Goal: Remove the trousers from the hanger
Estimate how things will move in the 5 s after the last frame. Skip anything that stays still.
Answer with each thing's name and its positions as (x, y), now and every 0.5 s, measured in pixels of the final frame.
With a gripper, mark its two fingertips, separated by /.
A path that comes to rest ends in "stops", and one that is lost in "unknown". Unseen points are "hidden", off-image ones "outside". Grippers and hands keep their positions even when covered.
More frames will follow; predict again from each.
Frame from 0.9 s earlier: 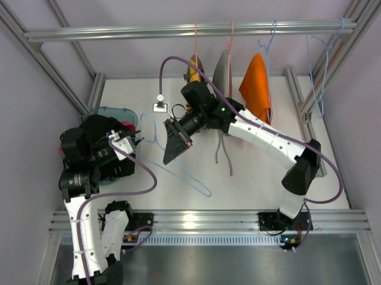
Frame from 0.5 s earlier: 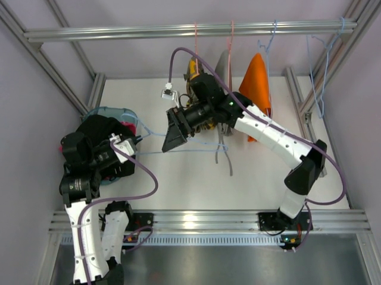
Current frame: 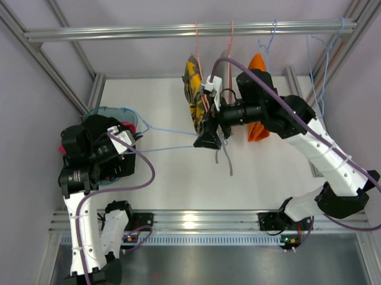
light blue wire hanger: (167, 137) (167, 135) (184, 134) (200, 118) (232, 91) (251, 89) (290, 84) (320, 90) (313, 76) (306, 58) (310, 65)
robot's left gripper: (142, 134)/(142, 135) (143, 134)/(143, 134) (137, 115)/(148, 134) (133, 102)/(147, 118) (131, 95)/(146, 110) (142, 96)/(155, 114) (149, 94)/(161, 111) (155, 93)/(166, 111) (156, 98)/(168, 115) (155, 101)/(167, 118) (154, 102)/(167, 119)
robot's right gripper: (194, 145)/(200, 127) (192, 146)/(194, 139) (199, 149)/(201, 142) (217, 134)/(219, 128) (245, 111)/(249, 106) (265, 112)/(268, 107) (292, 109)/(298, 105) (309, 117)/(319, 116) (308, 84)/(316, 84) (303, 63)/(310, 63) (298, 79)/(305, 79)

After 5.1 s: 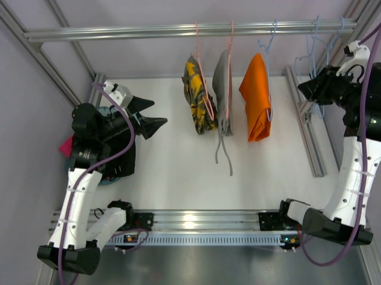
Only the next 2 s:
light blue wire hanger: (311, 67) (309, 66) (302, 61) (303, 65) (305, 64)
robot's left gripper: (154, 102)/(167, 119) (154, 103)/(167, 120) (149, 107)/(165, 114) (132, 119)/(152, 123) (116, 117)/(139, 121)
robot's right gripper: (301, 85)/(308, 85) (301, 94)/(320, 94) (293, 100)/(317, 95) (259, 114)/(275, 107) (254, 131)/(270, 119)

